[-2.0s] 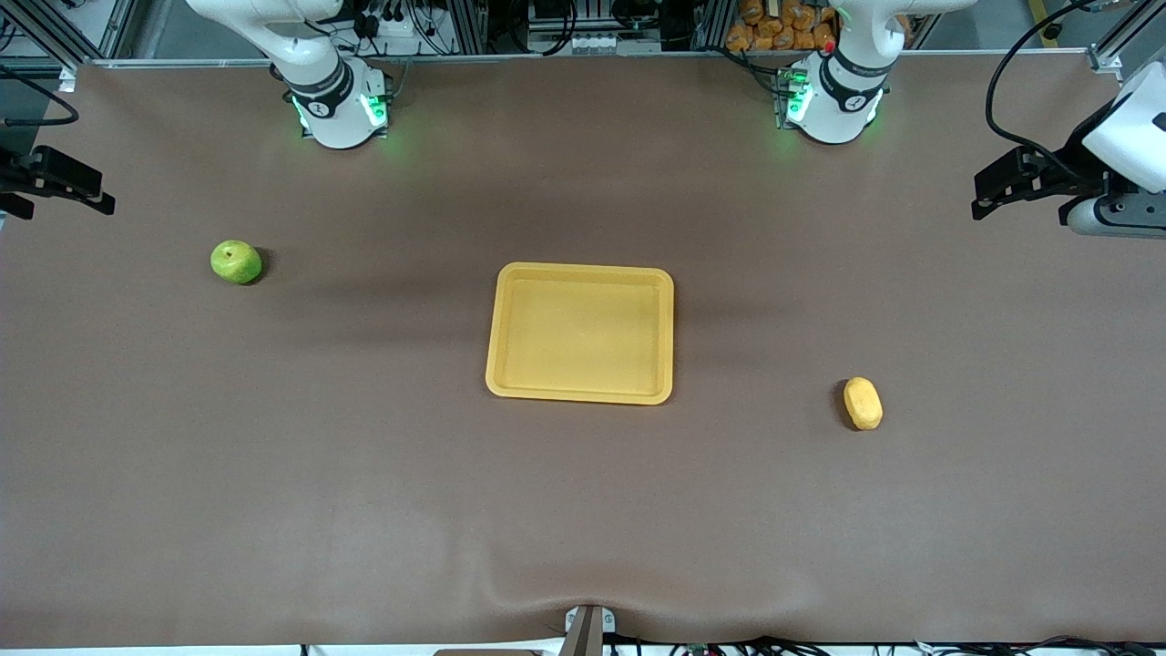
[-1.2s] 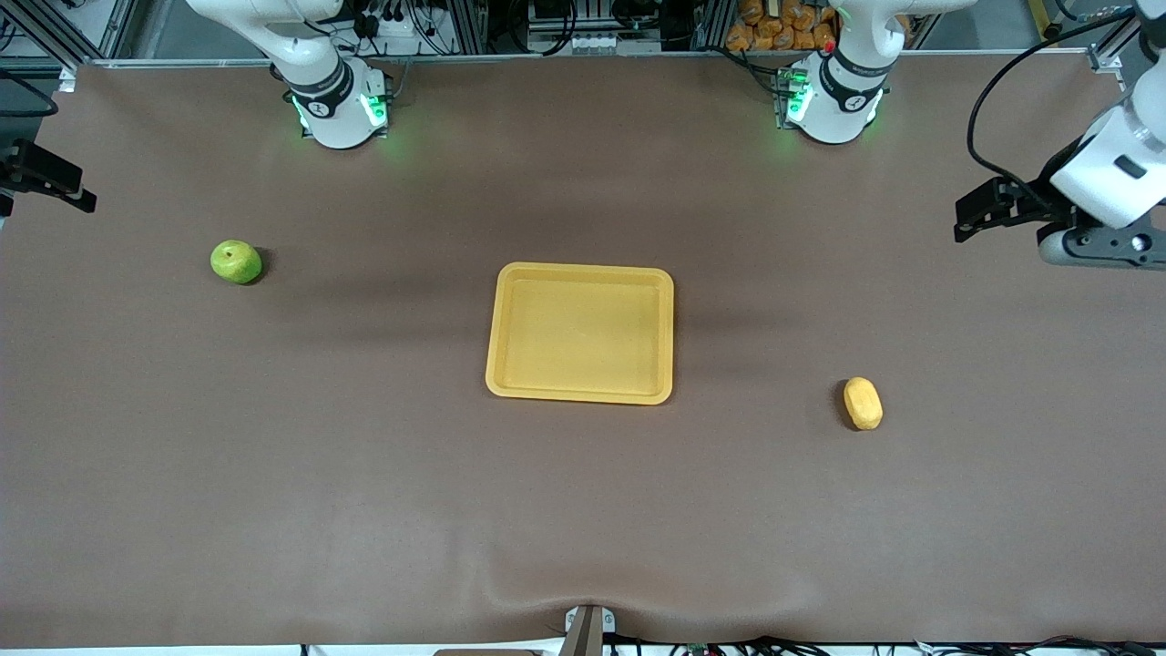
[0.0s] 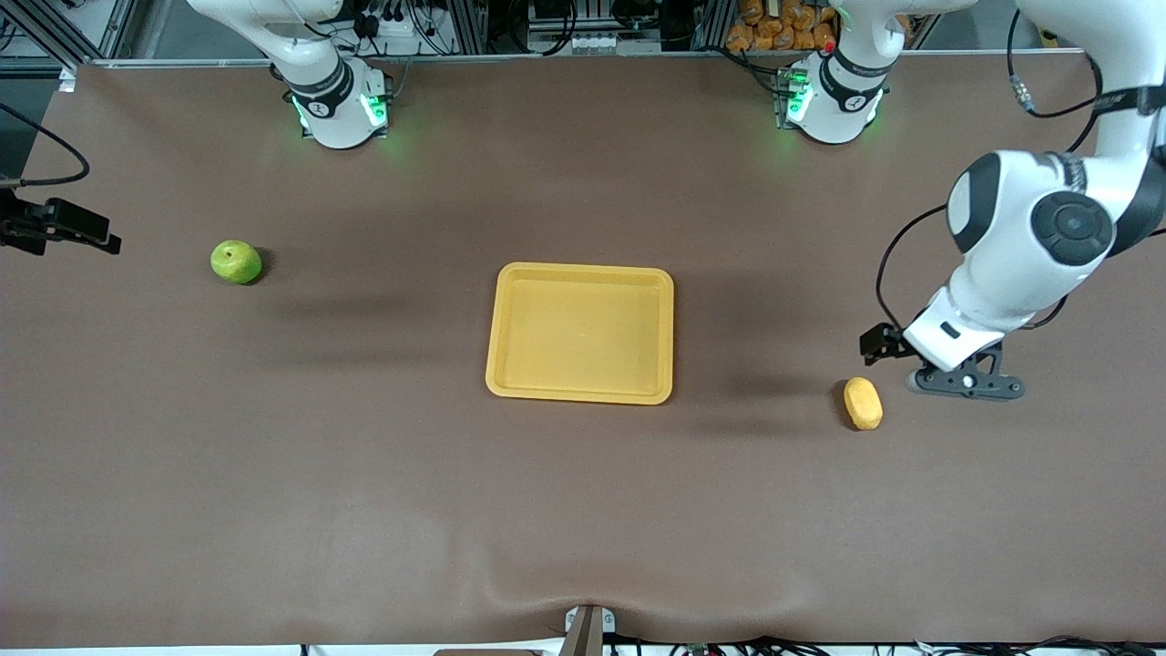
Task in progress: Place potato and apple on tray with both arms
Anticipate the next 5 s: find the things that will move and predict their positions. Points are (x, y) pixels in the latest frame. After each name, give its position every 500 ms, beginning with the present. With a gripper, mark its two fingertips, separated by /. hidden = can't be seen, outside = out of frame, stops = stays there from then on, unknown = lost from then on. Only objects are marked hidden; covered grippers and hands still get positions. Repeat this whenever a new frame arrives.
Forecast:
yellow potato: (862, 403) (862, 403) (862, 403) (862, 403) (862, 403) (862, 403) (862, 404) (863, 407) (857, 410) (844, 414) (769, 388)
robot's left gripper: (873, 366)/(935, 371) (852, 399)/(909, 404) (841, 407)/(896, 411) (834, 418)/(885, 413) (850, 418)/(902, 413) (853, 420)/(902, 411) (847, 417)/(894, 407) (854, 415)/(880, 410) (860, 436)/(887, 430) (851, 436)/(881, 431) (761, 398)/(792, 394)
robot's right gripper: (46, 248)/(116, 247) (80, 251)/(143, 251) (102, 252)/(158, 255) (137, 247)/(187, 251) (151, 255)/(198, 263) (164, 268)/(208, 277) (186, 269)/(228, 277) (194, 259)/(237, 266) (201, 257)/(243, 265) (216, 260)/(255, 267) (225, 249)/(260, 256)

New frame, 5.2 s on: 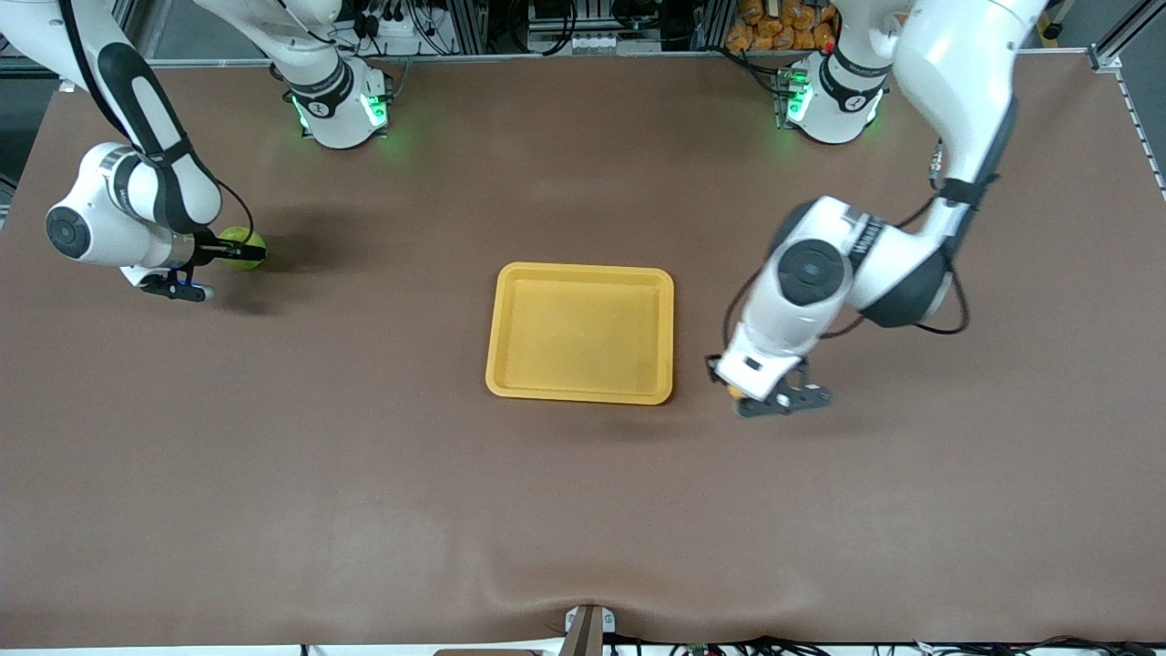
green apple: (240, 248) (235, 246) (268, 246) (307, 246) (349, 245) (392, 249) (437, 258) (486, 276) (521, 297) (526, 301) (530, 304)
yellow potato: (736, 375) hidden hidden hidden hidden hidden (649, 326) stops
robot's left gripper: (730, 383)/(760, 379) (656, 340)/(685, 337) (631, 331)/(657, 327) (636, 333)/(661, 329) (626, 354)/(673, 344) (712, 399)/(769, 385) (822, 410)/(885, 399) (878, 356)/(945, 344) (904, 319)/(972, 306) (949, 265)/(1021, 260) (960, 240)/(1037, 243)
robot's right gripper: (225, 246)/(260, 252) (220, 246)/(256, 251) (256, 245)/(291, 249) (292, 244)/(329, 252) (335, 241)/(373, 255) (375, 242)/(410, 260) (420, 252)/(454, 274) (472, 267)/(503, 293) (511, 291)/(540, 317) (519, 298)/(547, 324) (520, 298)/(552, 328)

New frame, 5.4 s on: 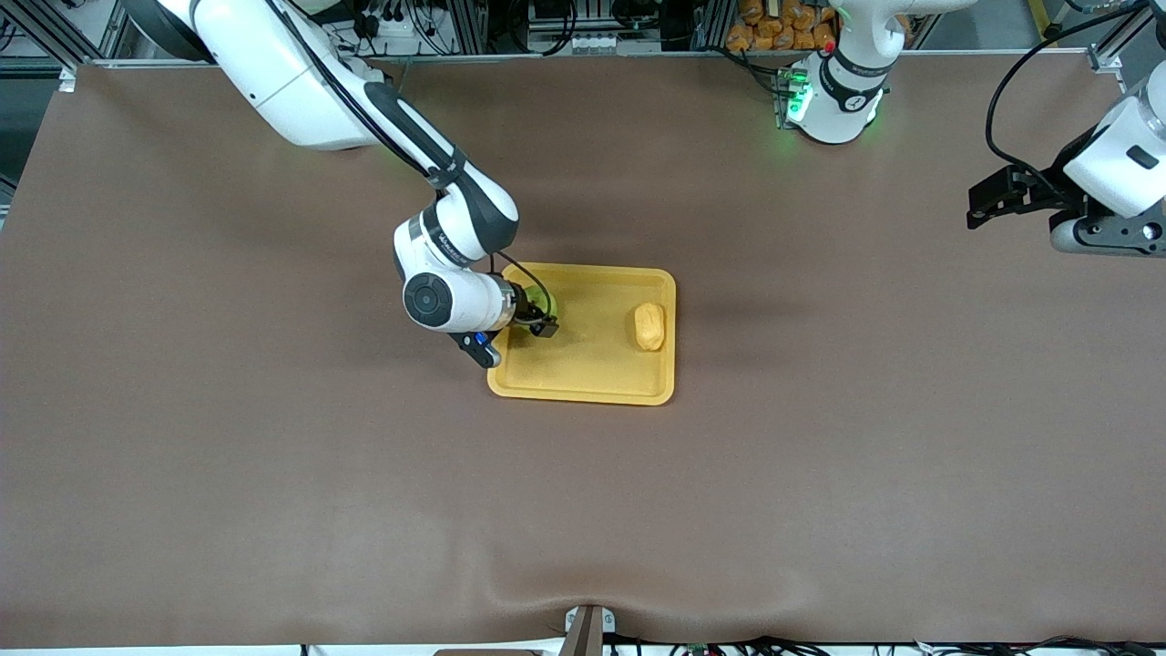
robot's left gripper: (978, 229)/(1056, 232) (974, 225)/(1053, 229) (975, 225)/(1054, 229) (1031, 241)/(1104, 239) (975, 234)/(1057, 239) (978, 230)/(1062, 235) (963, 228)/(1045, 235) (958, 223)/(1039, 230) (968, 220)/(1049, 226) stops
robot's right gripper: (519, 290)/(552, 319) (512, 283)/(546, 314) (481, 268)/(519, 302) (429, 279)/(468, 316) (382, 274)/(417, 314) (291, 238)/(335, 273) (179, 219)/(232, 247) (75, 220)/(136, 242) outside/(56, 223) outside/(48, 197) outside/(56, 175)

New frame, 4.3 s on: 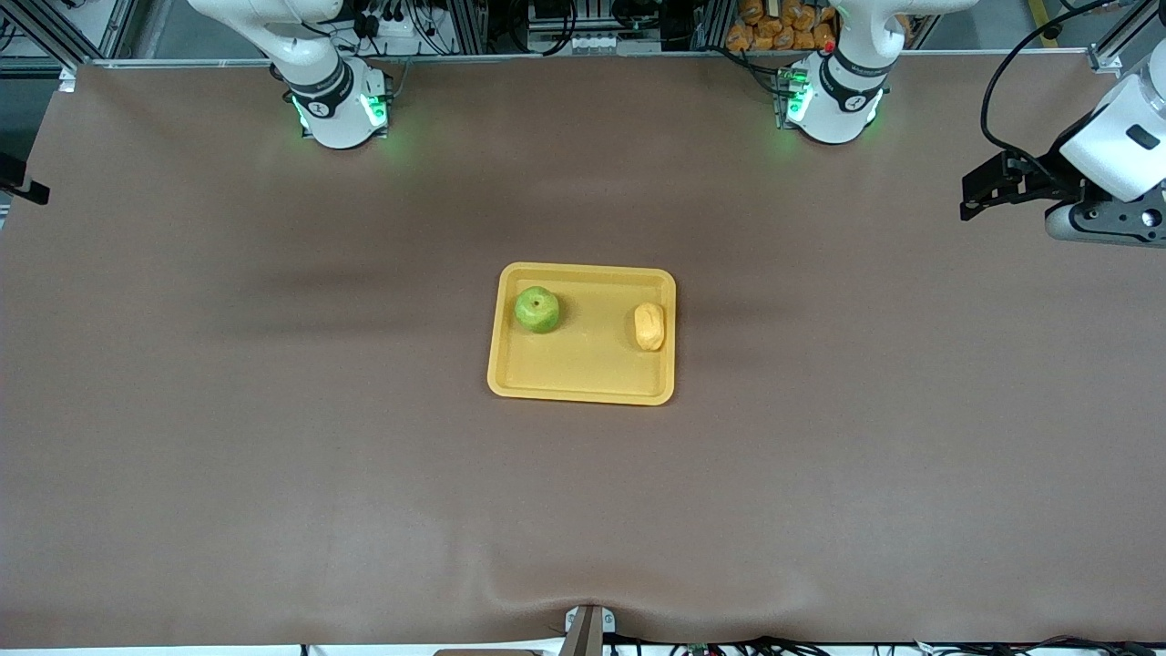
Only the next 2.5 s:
robot's right gripper: outside/(46, 198) outside/(43, 181) outside/(67, 174) outside/(60, 181) (10, 185)/(86, 186) (6, 184)/(83, 186)

